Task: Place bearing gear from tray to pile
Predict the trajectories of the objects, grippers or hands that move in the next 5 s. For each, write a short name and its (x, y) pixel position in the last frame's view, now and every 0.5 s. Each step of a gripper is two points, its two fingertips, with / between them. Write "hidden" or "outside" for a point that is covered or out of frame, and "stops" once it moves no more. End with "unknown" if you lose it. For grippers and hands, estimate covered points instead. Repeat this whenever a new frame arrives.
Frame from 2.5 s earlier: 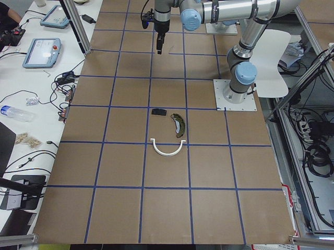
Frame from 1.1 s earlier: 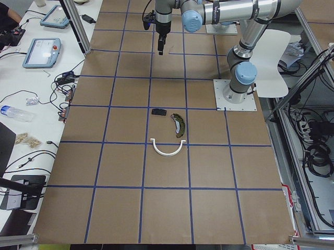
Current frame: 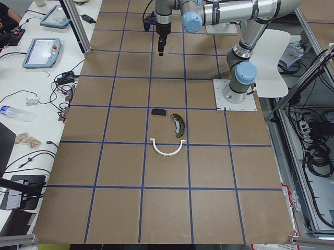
robot's left gripper: (162, 56)/(164, 46) (161, 58)/(164, 48) (161, 57)/(163, 47) (161, 58)/(164, 48) (163, 59)/(165, 49) (162, 59)/(165, 49) (163, 55)/(166, 45) (167, 52)/(169, 41) (167, 53)/(169, 43) (168, 56)/(170, 46) (168, 57)/(171, 48)

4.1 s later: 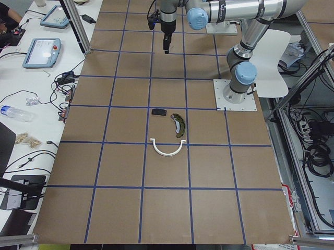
robot's left gripper: (167, 54)/(169, 43) (168, 56)/(170, 46) (168, 58)/(171, 48) (168, 60)/(170, 50) (167, 63)/(168, 53) (166, 55)/(168, 44) (170, 50)/(173, 41) (171, 51)/(174, 42) (167, 56)/(170, 46) (161, 58)/(164, 49) (158, 58)/(162, 50)
robot's right gripper: outside outside outside outside outside (159, 27)/(159, 25) (166, 52)/(166, 50) (165, 56)/(164, 51) (159, 34)/(159, 27) (157, 6)/(156, 0) outside

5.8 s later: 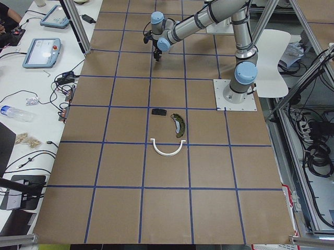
small black bearing gear: (158, 59) (155, 57) (153, 55) (148, 64) (142, 77) (143, 96) (146, 117) (152, 121) (157, 124) (160, 122) (162, 121)
small black bearing gear: hidden hidden hidden hidden hidden hidden hidden hidden (163, 36) (165, 51) (165, 60)
robot's left gripper: (158, 62)/(161, 55) (159, 61)/(161, 58) (156, 58)/(157, 56) (147, 63)/(149, 60) (145, 86)/(146, 83) (150, 108)/(151, 104) (152, 119)/(153, 115) (158, 123)/(159, 119) (161, 123)/(162, 119) (162, 125)/(164, 117) (152, 121)/(156, 108)
robot's right gripper: outside outside outside outside outside outside outside (159, 22)/(159, 20) (167, 45)/(167, 43) (169, 59)/(168, 57) (161, 52)/(160, 47)

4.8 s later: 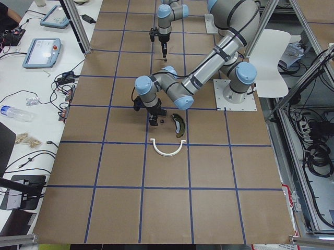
small black bearing gear: (165, 60) (165, 60) (165, 60) (165, 60) (165, 61) (165, 61) (165, 62) (160, 65) (155, 73) (154, 95) (153, 118)
robot's left gripper: (157, 125)/(161, 113) (143, 102)/(148, 90) (144, 72)/(147, 62) (153, 60)/(156, 51) (162, 62)/(164, 54) (165, 64)/(167, 57) (166, 63)/(167, 59) (164, 62)/(165, 60) (154, 72)/(155, 69) (150, 96)/(151, 93) (157, 123)/(158, 119)
robot's right gripper: (165, 58)/(165, 54) (153, 30)/(153, 23) outside outside outside outside outside outside outside outside outside

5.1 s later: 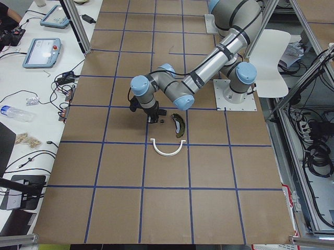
small black bearing gear: (152, 122) (153, 126) (154, 129) (155, 129) (156, 129) (159, 128) stops
robot's left gripper: (157, 125)/(158, 121) (159, 127)/(160, 124) (160, 127)/(161, 124) (161, 127)/(161, 124) (161, 127)/(162, 124) (160, 130)/(162, 120) (151, 122)/(155, 111) (142, 89)/(145, 76) (145, 59)/(149, 47) (155, 49)/(158, 38) (160, 49)/(162, 39)

